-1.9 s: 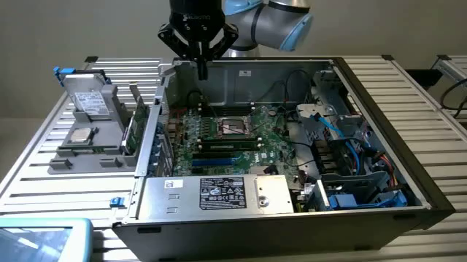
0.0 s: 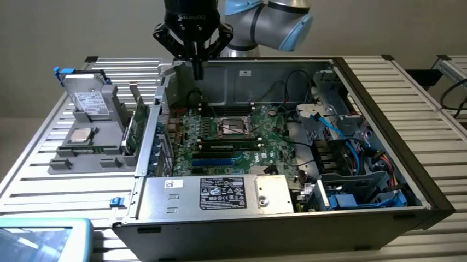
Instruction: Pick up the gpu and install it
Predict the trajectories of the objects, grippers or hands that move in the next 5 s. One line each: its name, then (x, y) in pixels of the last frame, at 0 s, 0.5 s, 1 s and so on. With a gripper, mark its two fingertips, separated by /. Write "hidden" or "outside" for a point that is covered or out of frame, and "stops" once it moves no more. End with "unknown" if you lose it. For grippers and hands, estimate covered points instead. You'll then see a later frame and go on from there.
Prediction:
gripper: (199, 76)/(198, 76) (194, 76)/(193, 76) (184, 76)/(183, 76) (173, 77)/(172, 77) (160, 77)/(159, 77) (148, 78)/(147, 78) (135, 79)/(134, 79) (125, 80)/(124, 80) (121, 80)/(120, 80) stops

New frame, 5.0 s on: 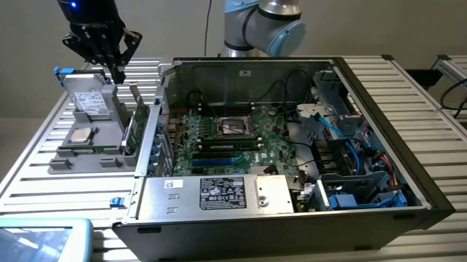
gripper: (120, 80)/(120, 80) (121, 80)/(120, 80) (121, 80)/(120, 80) (121, 80)/(120, 80) (126, 80)/(114, 80) (122, 83)/(105, 83) (122, 87)/(105, 87) (123, 91)/(106, 90) (123, 95)/(107, 94) (124, 99)/(107, 99) (125, 103)/(108, 103)

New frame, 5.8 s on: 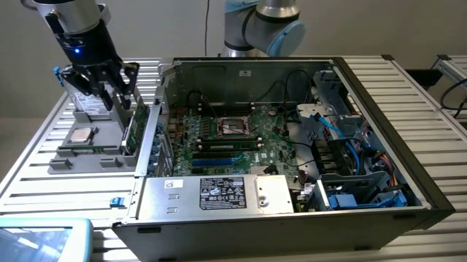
gripper: (127, 106)/(111, 107) (129, 109)/(113, 110) (130, 111)/(114, 112) (130, 112)/(114, 113) (131, 113)/(115, 114) (131, 115)/(116, 116) (133, 117)/(117, 119) (133, 119)/(119, 120) (135, 120)/(120, 122) (137, 123)/(122, 124) (139, 126)/(124, 127)

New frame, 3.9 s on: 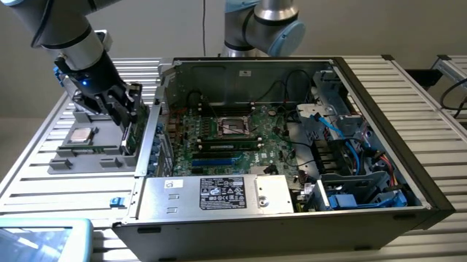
gripper: (134, 120)/(119, 121) (137, 122)/(122, 124) (138, 125)/(124, 126) (140, 127)/(125, 128) (140, 127)/(126, 128) (140, 127)/(126, 128) stops

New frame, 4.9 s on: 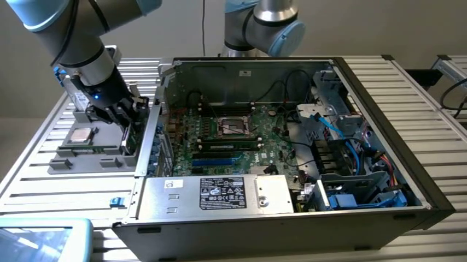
green graphics card: (135, 126) (132, 123) (130, 119) (126, 113) (123, 107) (119, 101) (116, 93) (115, 86) (116, 78) (121, 69) (126, 64)
gripper: (137, 129)/(130, 130) (136, 125)/(128, 126) (133, 120)/(125, 120) (130, 114)/(122, 115) (127, 108)/(118, 108) (123, 101)/(114, 101) (120, 93)/(111, 93) (119, 84)/(110, 84) (122, 75)/(112, 75) (127, 65)/(116, 65) (133, 61)/(123, 61)

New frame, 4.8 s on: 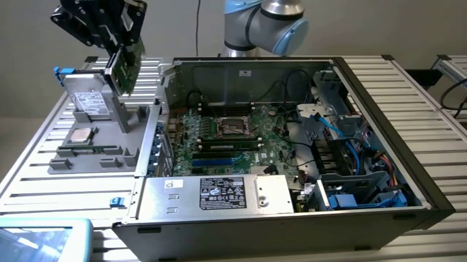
green graphics card: (125, 64) (128, 64) (132, 64) (136, 63) (137, 63) (144, 63) (156, 63) (168, 62) (180, 62) (193, 62) (207, 62)
gripper: (131, 62)/(120, 62) (137, 61)/(127, 61) (142, 61)/(131, 61) (142, 61)/(132, 61) (143, 61)/(132, 61) (149, 61)/(138, 61) (162, 61)/(151, 60) (175, 61)/(164, 60) (187, 60)/(176, 60) (199, 60)/(188, 59) (211, 60)/(201, 59)

